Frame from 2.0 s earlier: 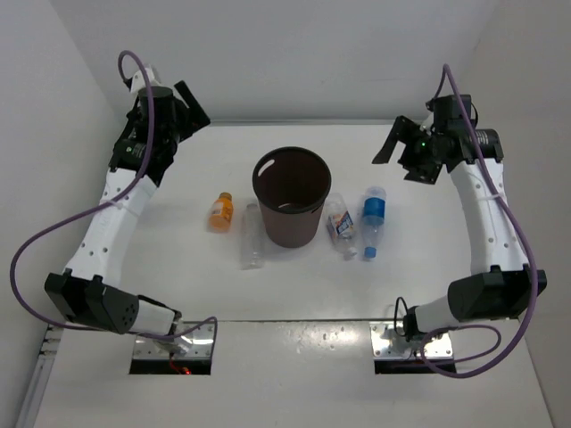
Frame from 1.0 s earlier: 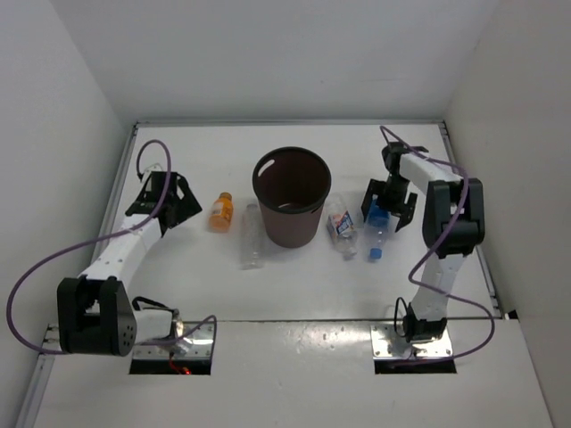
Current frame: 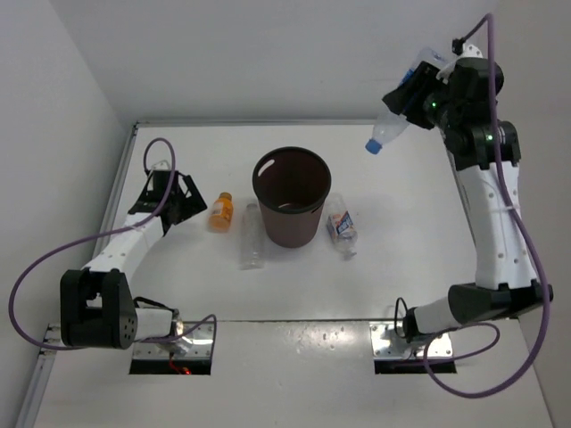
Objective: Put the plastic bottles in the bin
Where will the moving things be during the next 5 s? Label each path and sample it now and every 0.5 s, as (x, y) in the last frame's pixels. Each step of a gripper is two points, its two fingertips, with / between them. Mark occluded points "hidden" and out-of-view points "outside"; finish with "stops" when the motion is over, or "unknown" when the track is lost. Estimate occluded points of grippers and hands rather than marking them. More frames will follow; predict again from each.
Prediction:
blue-capped water bottle: (407, 97) (324, 122) (299, 159) (291, 199) (307, 194) (305, 190) (308, 193) (306, 193) (285, 191) (278, 196) (286, 190)
clear bottle with blue and orange label: (341, 226) (341, 226) (341, 226) (341, 226) (341, 226) (341, 226) (344, 226) (363, 195) (334, 105) (290, 166) (283, 191)
robot's left gripper: (173, 219)/(200, 206) (177, 216)/(204, 203) (178, 216)/(204, 203) (178, 216)/(205, 203) (180, 215)/(206, 202) (181, 215)/(207, 202) (181, 216)/(208, 203) (182, 216)/(208, 203) (185, 215)/(210, 201) stops
robot's right gripper: (386, 99)/(402, 107) (305, 128)/(320, 129) (285, 157)/(306, 153) (306, 83)/(343, 88) (381, 165)/(410, 183) (341, 217)/(369, 229) (328, 224)/(355, 232) (349, 201)/(369, 207) (327, 96)/(348, 101) (274, 170)/(295, 166) (274, 111)/(313, 108)

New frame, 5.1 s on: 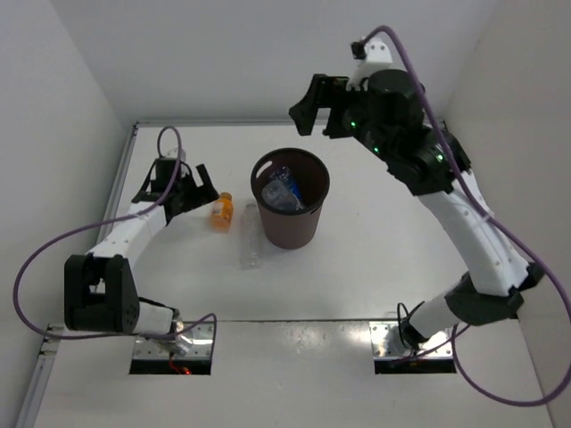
small orange bottle: (221, 212) (222, 212) (222, 212) (217, 181) (234, 128) (296, 155) (303, 178) (307, 196) stops
clear unlabelled bottle with white cap: (252, 237) (252, 237) (249, 238) (244, 238) (244, 238) (244, 238) (244, 238) (244, 238) (244, 238) (242, 239) (239, 240)
robot's left gripper: (192, 205)/(218, 195) (209, 209)/(236, 203) (219, 218)/(239, 213) (208, 196)/(227, 188) (230, 110)/(253, 103) (284, 159)/(306, 160) (282, 159)/(314, 162) (190, 166)/(219, 151) (214, 225)/(240, 216) (227, 232)/(253, 228) (233, 243)/(250, 242)
robot's right gripper: (292, 109)/(331, 108) (317, 156)/(354, 155) (327, 159)/(365, 159) (323, 160)/(361, 160) (323, 161)/(360, 163) (337, 138)/(376, 145) (336, 145)/(374, 150) (333, 151)/(372, 156) (334, 157)/(372, 162) (336, 161)/(374, 165) (338, 162)/(376, 166)

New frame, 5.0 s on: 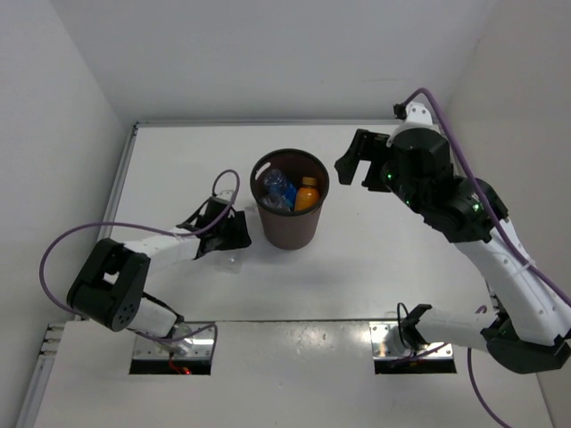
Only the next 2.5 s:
clear unlabelled bottle with white cap: (239, 240) (226, 158) (254, 129) (293, 168) (292, 176) (292, 176)
robot's left gripper: (233, 243)/(250, 242) (204, 148)/(223, 143) (275, 158)/(293, 159) (272, 167)/(304, 170) (203, 113)/(240, 102) (121, 180)/(148, 157)
robot's right gripper: (338, 162)/(376, 166) (341, 163)/(379, 168) (338, 165)/(376, 169) (338, 166)/(377, 170) (328, 180)/(366, 182) (369, 178)/(408, 190)

